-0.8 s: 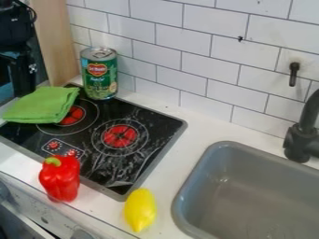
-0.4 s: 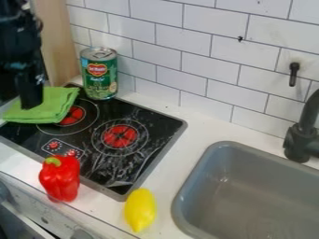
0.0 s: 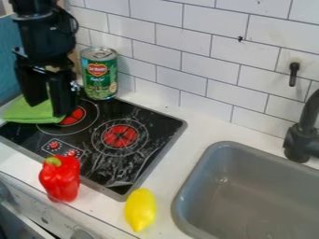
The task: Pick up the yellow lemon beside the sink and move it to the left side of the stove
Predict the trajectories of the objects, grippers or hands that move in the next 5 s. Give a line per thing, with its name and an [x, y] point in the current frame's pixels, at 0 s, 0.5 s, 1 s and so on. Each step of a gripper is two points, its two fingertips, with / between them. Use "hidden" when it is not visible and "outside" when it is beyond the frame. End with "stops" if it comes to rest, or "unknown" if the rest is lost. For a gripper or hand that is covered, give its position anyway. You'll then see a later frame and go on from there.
yellow lemon: [140, 210] [140, 210] [140, 210] [140, 210] [142, 212] [141, 214] [115, 175] [65, 131] [21, 116] hidden hidden
black robot gripper: [34, 104]/[61, 115] [62, 147]/[93, 162] [83, 172]/[117, 189] [105, 198]/[141, 216] [116, 212]/[151, 230] [119, 221]/[151, 237] [95, 180]/[124, 193] [45, 137]/[72, 145] [4, 123]/[28, 131] [0, 135]/[18, 145] [0, 139]/[9, 149]

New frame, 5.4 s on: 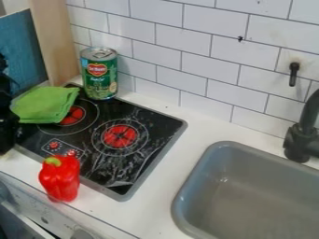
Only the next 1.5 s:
black robot gripper: [0, 142]/[3, 153] [0, 136]/[2, 148] [0, 128]/[2, 139] [0, 129]/[14, 140]

